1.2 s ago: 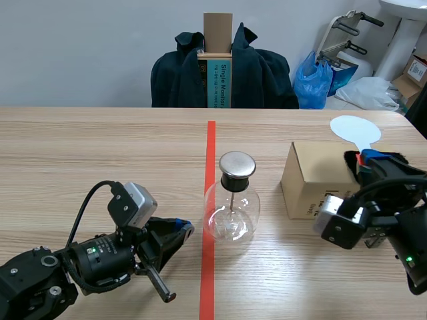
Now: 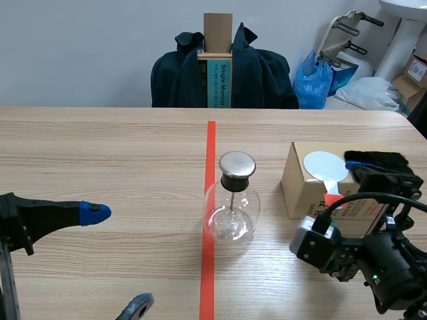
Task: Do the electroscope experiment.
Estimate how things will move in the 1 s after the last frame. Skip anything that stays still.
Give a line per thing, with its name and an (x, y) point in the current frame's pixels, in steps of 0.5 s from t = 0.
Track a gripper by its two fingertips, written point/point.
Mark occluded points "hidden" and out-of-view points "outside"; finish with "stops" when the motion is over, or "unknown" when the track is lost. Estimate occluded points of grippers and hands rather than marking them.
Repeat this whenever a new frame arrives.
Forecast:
robot's right gripper: (322, 218)/(347, 169) (394, 212)/outside (376, 154)/outside

